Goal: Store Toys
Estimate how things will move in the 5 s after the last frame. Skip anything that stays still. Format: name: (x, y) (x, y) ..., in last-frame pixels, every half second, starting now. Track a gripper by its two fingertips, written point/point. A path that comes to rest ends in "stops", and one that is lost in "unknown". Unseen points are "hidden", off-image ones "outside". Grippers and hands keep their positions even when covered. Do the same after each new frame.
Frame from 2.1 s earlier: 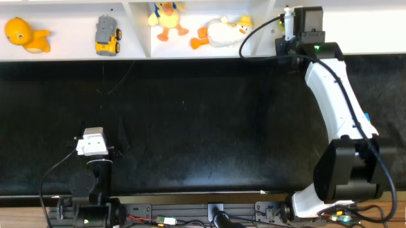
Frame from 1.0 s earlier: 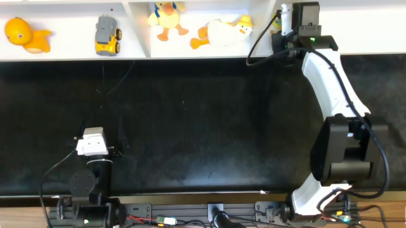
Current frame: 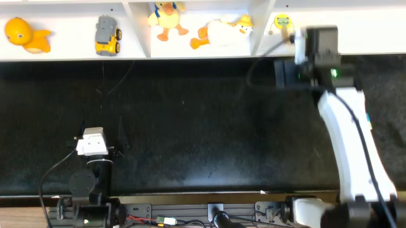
robot's right gripper: (282, 70)/(316, 62) (296, 112)/(333, 107) (294, 108)/(331, 102) (318, 118)/(354, 117) (348, 148)/(382, 148) (367, 143)/(402, 140) (354, 129)/(385, 125) (348, 129)/(377, 127) (345, 129)/(374, 124) (350, 131)/(373, 128) (354, 130)/(369, 129)

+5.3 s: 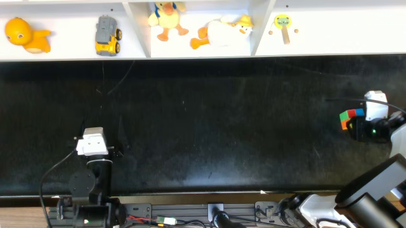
multicolored puzzle cube: (353, 119) (362, 88) (367, 55) (361, 38) (352, 32) stops
robot's right gripper: (349, 126)/(364, 124) (359, 97)/(375, 93) (368, 62)/(386, 57) (354, 44)/(370, 39) (349, 40)/(365, 36) (343, 36)/(375, 29) (342, 39)/(376, 33) (324, 69)/(359, 61) (268, 80)/(302, 67) (266, 106)/(299, 98) (267, 116)/(301, 110)

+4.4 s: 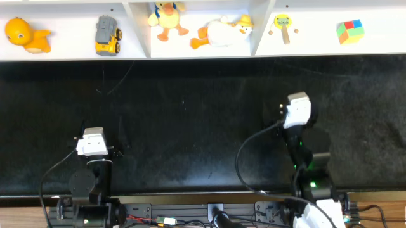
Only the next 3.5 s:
robot's right gripper: (265, 102)/(299, 94) (267, 115)/(300, 108) (271, 118)/(306, 112) (282, 115)/(318, 111) (287, 112)/(321, 114) stops

